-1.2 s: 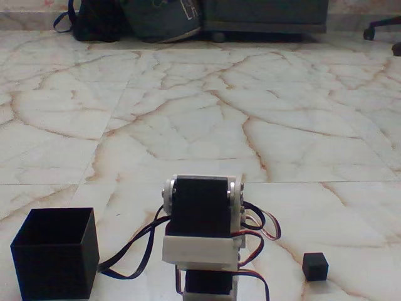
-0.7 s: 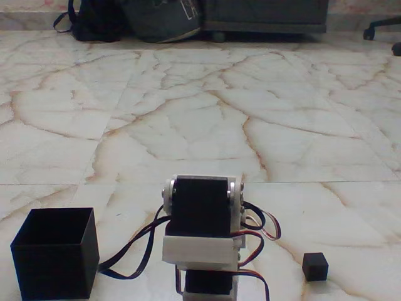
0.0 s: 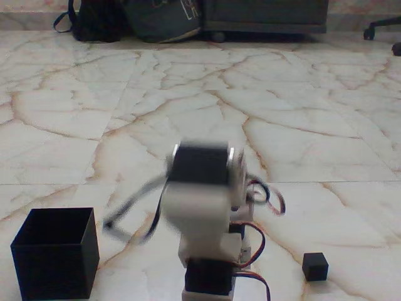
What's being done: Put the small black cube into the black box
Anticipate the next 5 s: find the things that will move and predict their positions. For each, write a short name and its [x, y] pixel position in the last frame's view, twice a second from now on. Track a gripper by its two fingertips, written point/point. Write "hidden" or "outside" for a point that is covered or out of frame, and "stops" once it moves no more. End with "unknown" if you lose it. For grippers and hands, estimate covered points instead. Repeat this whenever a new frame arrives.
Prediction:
small black cube: [315, 267] [315, 267] [315, 267] [315, 266] [308, 254] [255, 200] [158, 182] [94, 187] hidden hidden hidden
gripper: [227, 283]/[228, 289] [267, 240]/[267, 247] [318, 243]/[319, 250] [330, 276]/[330, 283] [312, 273]/[312, 276] [255, 210]/[255, 212] [156, 198]/[156, 200] [72, 199]/[72, 202] [59, 215]/[58, 221] [164, 202]/[163, 208] [207, 295]/outside

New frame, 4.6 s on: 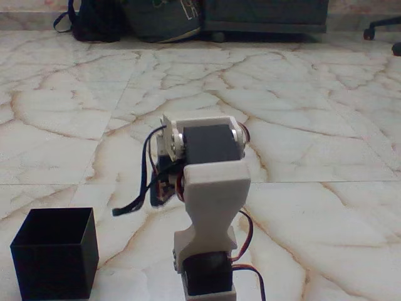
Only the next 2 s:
gripper: [183, 213]/[183, 219] outside outside stops

